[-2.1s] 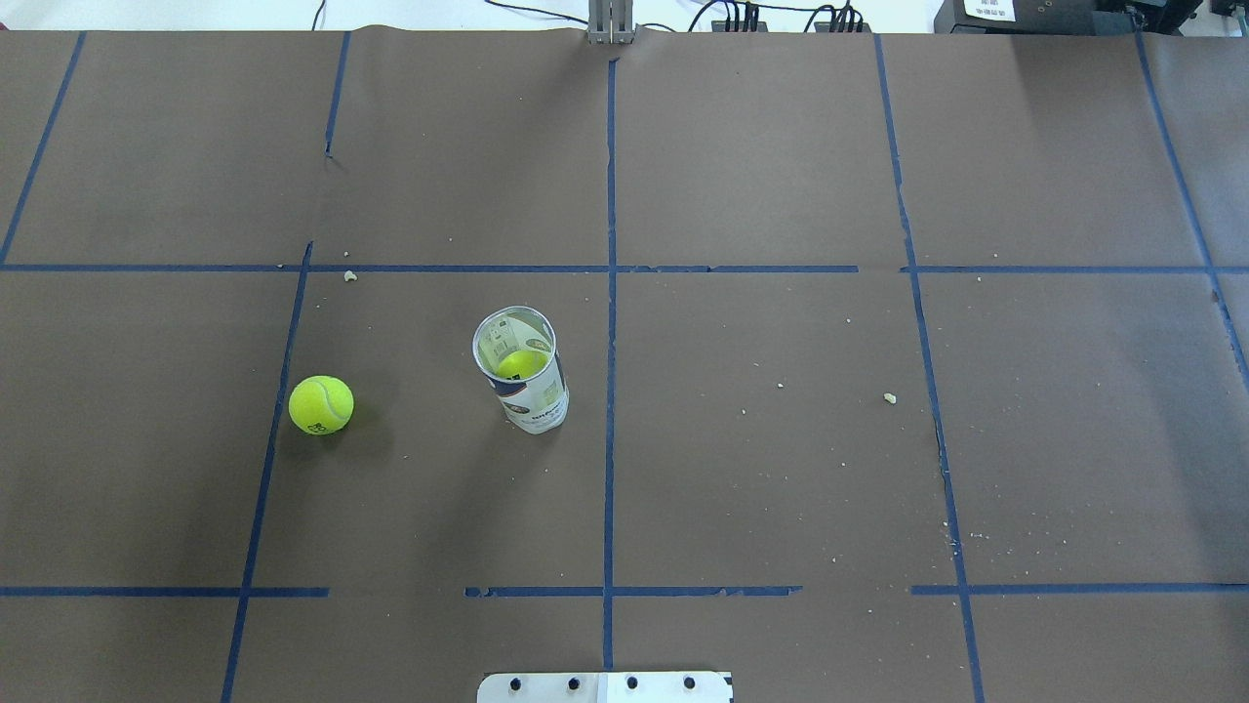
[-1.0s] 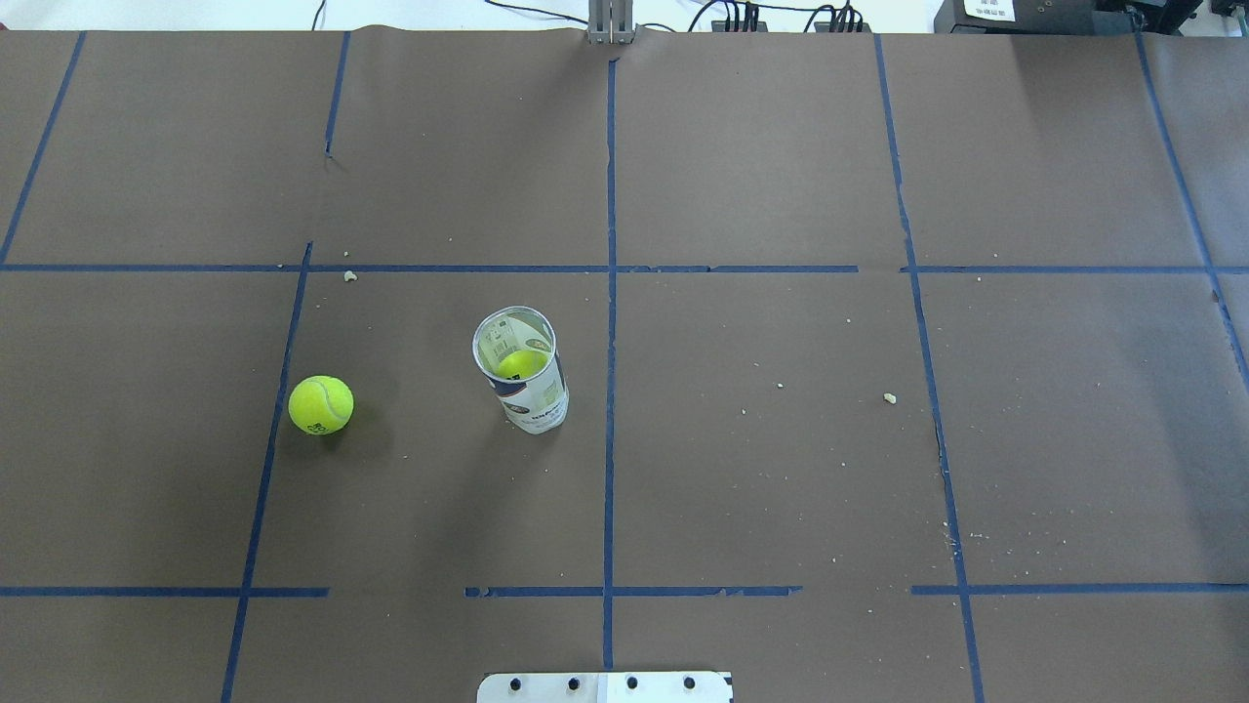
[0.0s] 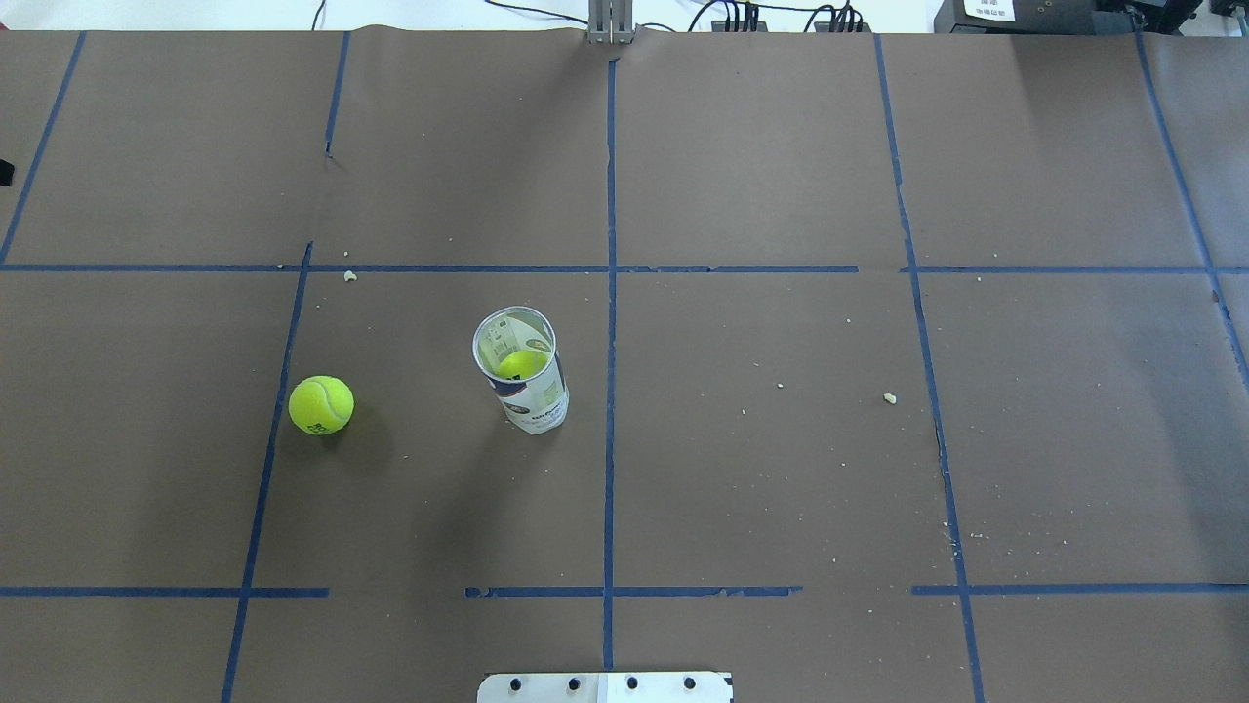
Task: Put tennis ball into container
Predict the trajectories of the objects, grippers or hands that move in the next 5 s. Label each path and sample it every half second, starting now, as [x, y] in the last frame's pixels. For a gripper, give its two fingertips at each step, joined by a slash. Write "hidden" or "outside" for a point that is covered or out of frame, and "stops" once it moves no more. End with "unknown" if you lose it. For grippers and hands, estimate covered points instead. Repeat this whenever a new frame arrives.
yellow tennis ball: [320, 404] [320, 404] [320, 404] [320, 404] [320, 404] [320, 404] [321, 404] [321, 404] [321, 404] [293, 380] [291, 338]
robot's left gripper: outside/[5, 174] [132, 257]/[212, 253] [237, 332]/[314, 329] [270, 366]/[346, 361] [279, 378]/[354, 374] [287, 388]/[359, 386] [291, 390]/[362, 388] [292, 395]/[363, 393] [304, 397]/[354, 395] [271, 390]/[324, 388] [251, 319]/[313, 312]

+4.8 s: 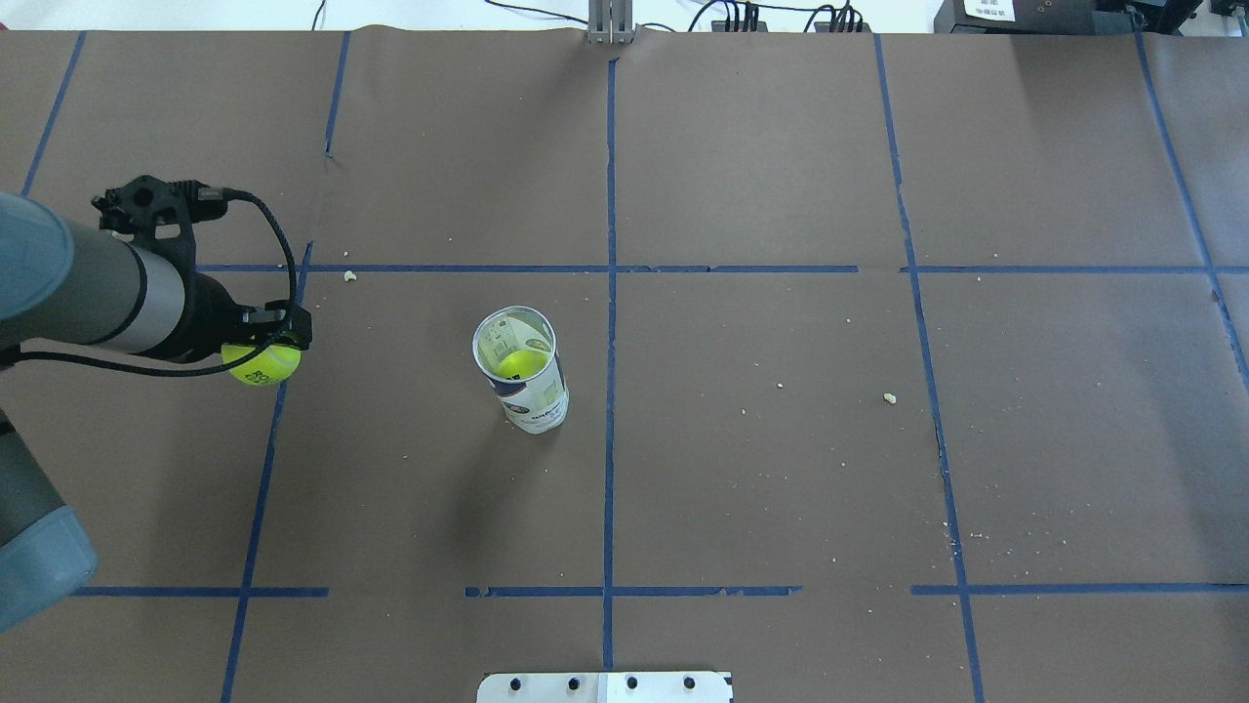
yellow tennis ball: [262, 350] [337, 320] [412, 293] [473, 303] [492, 320] [500, 324] [513, 347] stops
robot's left gripper: [247, 346]/[305, 341] [285, 301]/[353, 291] [384, 298]/[451, 280] [447, 310]/[512, 293] [462, 326]/[526, 308] [467, 325]/[531, 307] [454, 325]/[543, 301] [443, 324]/[535, 301] [324, 277]/[419, 274] [91, 173]/[184, 194] outside

